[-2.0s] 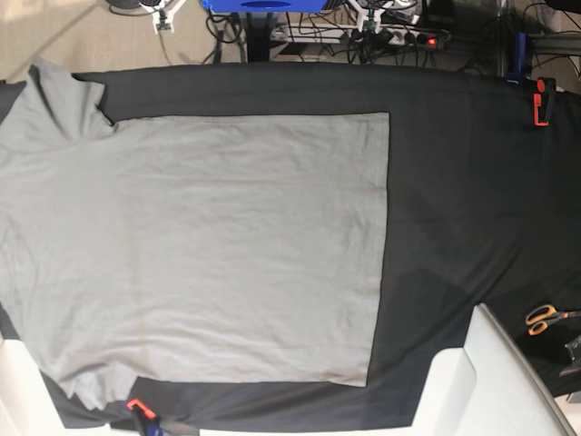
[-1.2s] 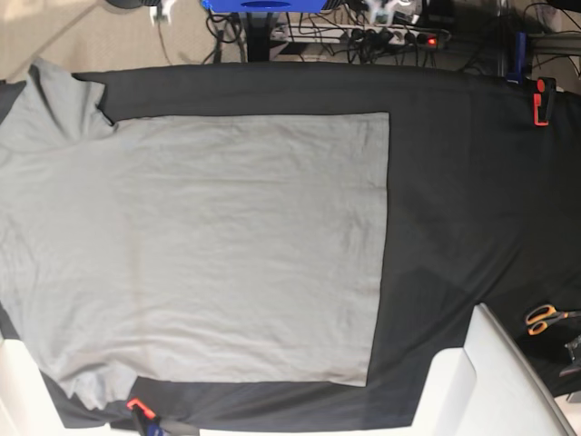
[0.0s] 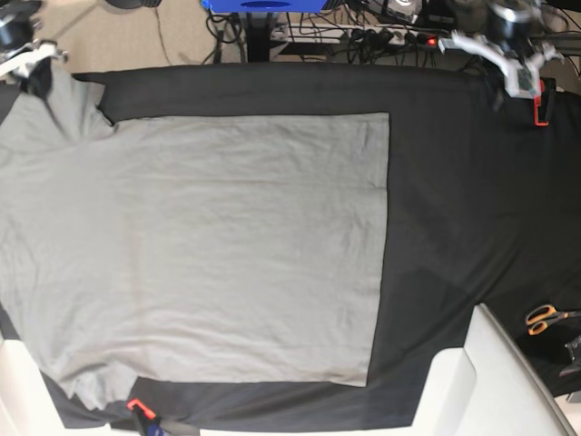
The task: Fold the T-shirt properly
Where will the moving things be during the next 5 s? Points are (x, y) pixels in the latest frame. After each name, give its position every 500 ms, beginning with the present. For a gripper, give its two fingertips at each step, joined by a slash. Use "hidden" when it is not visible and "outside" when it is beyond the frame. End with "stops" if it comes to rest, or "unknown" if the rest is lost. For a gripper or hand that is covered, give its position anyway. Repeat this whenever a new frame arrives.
gray T-shirt: (185, 243) (185, 243) (185, 243) (185, 243) (185, 243) (185, 243) (185, 244) (185, 244) (183, 254) (183, 271) (185, 280)
robot's left gripper: (496, 104)/(496, 104) (521, 140)/(510, 140) (519, 142)/(508, 141) (485, 143)/(461, 141) (413, 113)/(382, 117) (388, 128)/(357, 133) (376, 135)/(354, 140) (361, 137)/(360, 137) (369, 180)/(368, 180) (368, 216)/(367, 216) (369, 230)/(368, 230)
robot's right gripper: (40, 102)/(31, 99) (9, 129)/outside (18, 141)/(5, 117) (39, 122)/(38, 121) (40, 119)/(40, 119) (40, 119)/(40, 119) (40, 119)/(40, 118) (41, 114)/(41, 114) (13, 170)/(13, 169) (31, 208)/(30, 208) (36, 238)/(36, 238)

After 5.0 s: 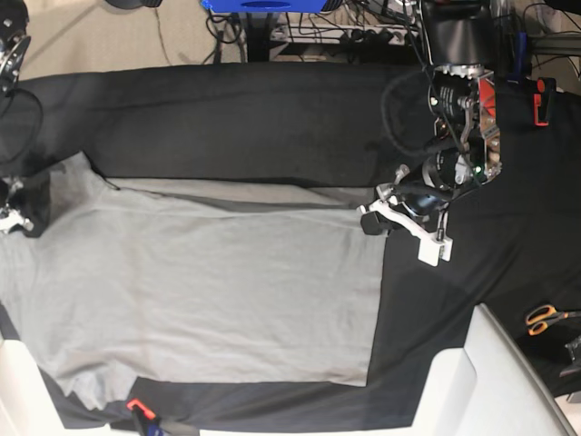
gray T-shirt: (185, 280) (187, 285) (188, 291) stops
robot's left gripper: (369, 230)/(368, 230) (378, 245)/(377, 245) (379, 258)/(378, 259) (357, 261)/(355, 262) (434, 291)/(395, 302) (420, 177)/(381, 170) (402, 174)/(363, 168) (400, 170)/(361, 165) (380, 186)/(349, 197) (394, 189)/(367, 205) (395, 208)/(370, 229)
robot's right gripper: (36, 238)/(36, 238) (32, 254)/(32, 254) (33, 278)/(33, 278) (43, 288)/(41, 286) outside (3, 219)/(7, 190) outside/(2, 209) (7, 223)/(7, 217) (7, 220)/(7, 219) stops

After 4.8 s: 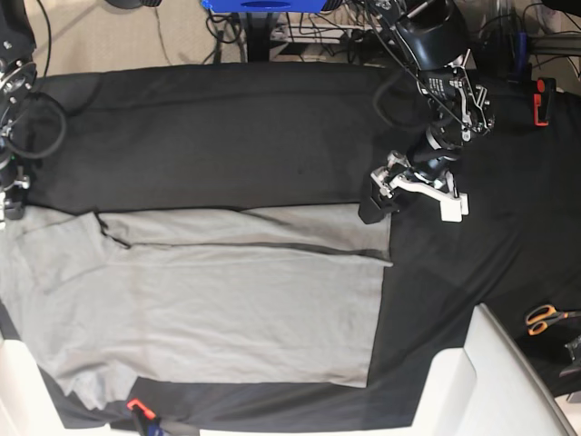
gray T-shirt: (189, 294) (189, 294) (189, 294) (189, 294) (198, 286) (205, 269) (212, 247) (218, 221) (220, 207) (221, 201) (226, 197)
robot's left gripper: (394, 197)/(368, 215) (391, 215)/(366, 237) (380, 221)/(356, 239) (350, 225)/(349, 225) (369, 201)/(368, 201) (388, 183)/(387, 183) (403, 156)/(402, 156) (419, 126)/(418, 126) (427, 119)/(426, 120) (427, 114)/(426, 114) (432, 109)/(431, 109)
robot's right gripper: (10, 219)/(10, 218) (10, 218)/(10, 217) (9, 218)/(10, 217) (9, 218)/(9, 217) outside (10, 202)/(10, 201) (20, 179)/(20, 178) (18, 148)/(18, 147) (24, 121)/(23, 121) (23, 119)/(22, 118) (27, 113)/(24, 103)

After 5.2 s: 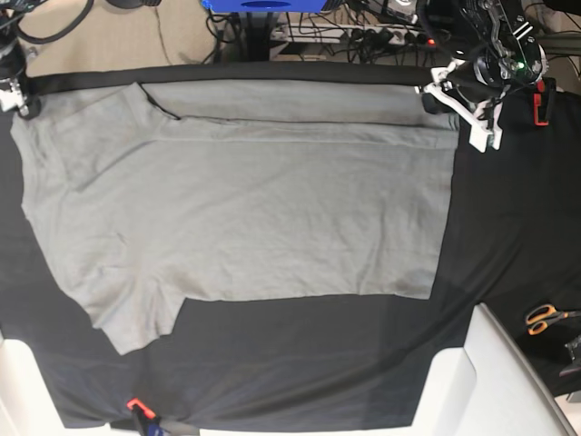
robot's left gripper: (441, 107)/(426, 109) (517, 111)/(484, 119) (560, 175)/(525, 179) (549, 152)/(515, 156) (544, 153)/(510, 157) (542, 152)/(508, 156) (542, 153)/(509, 157) (542, 153)/(509, 157) (543, 153)/(509, 157) (545, 166)/(511, 171) (501, 229)/(460, 244)
robot's right gripper: (24, 120)/(19, 100) outside (35, 261)/(17, 248) (52, 256)/(38, 248) (42, 258)/(41, 257) (36, 237)/(35, 237) (53, 209)/(51, 208) (46, 239)/(18, 228) (68, 262)/(46, 249) (86, 265)/(79, 261) (85, 261)/(84, 261)

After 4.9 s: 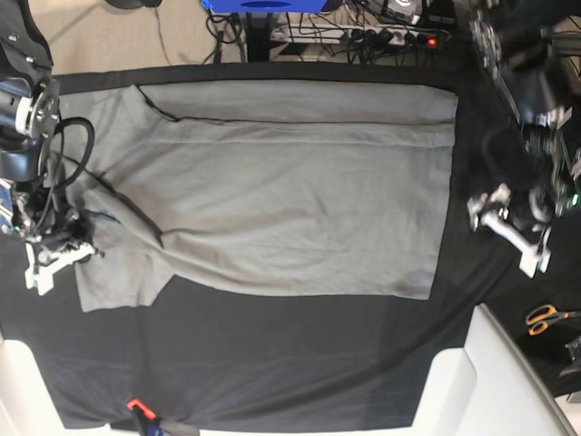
robot's left gripper: (504, 222)/(464, 232) (470, 226)/(431, 241) (443, 241)/(411, 256) (426, 238)/(425, 238) (445, 212)/(444, 212) (470, 219)/(441, 225) (477, 241)/(449, 256) (455, 248)/(426, 262) (439, 256)/(426, 264) (435, 257)/(434, 258) (441, 283)/(440, 283)
robot's right gripper: (85, 261)/(84, 261) (85, 259)/(84, 259) (84, 259)/(84, 259) (85, 259)/(84, 258) (84, 259)/(83, 258) (84, 258)/(83, 258) (84, 258)/(83, 258) (84, 258)/(83, 258) (84, 258)/(83, 258) (83, 258)/(83, 258) (73, 281)/(73, 281)

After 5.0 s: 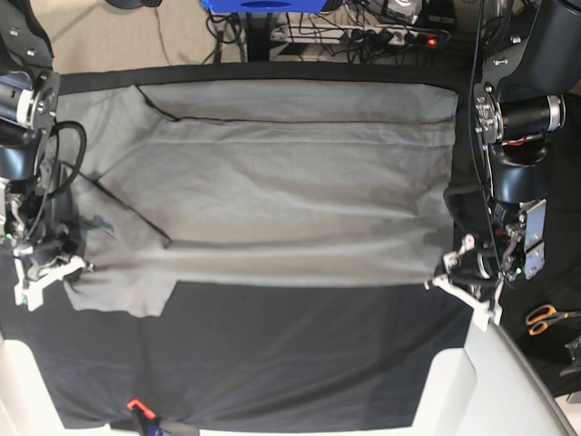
robot's left gripper: (441, 283)/(440, 283) (444, 296)/(442, 297) (444, 301)/(443, 301) (444, 300)/(443, 301) (444, 300)/(442, 301) (446, 308)/(444, 308) (446, 290)/(445, 290) (444, 285)/(443, 285) (447, 282)/(446, 282) (457, 282)/(456, 282) (449, 282)/(448, 282)
robot's right gripper: (73, 281)/(73, 281) (66, 304)/(65, 304) (85, 306)/(84, 306) (71, 300)/(70, 300) (78, 307)/(77, 307) (86, 310)/(85, 310) (89, 319)/(88, 320) (71, 318)/(53, 323) (92, 286)/(76, 288) (71, 276)/(70, 276) (75, 252)/(75, 252)

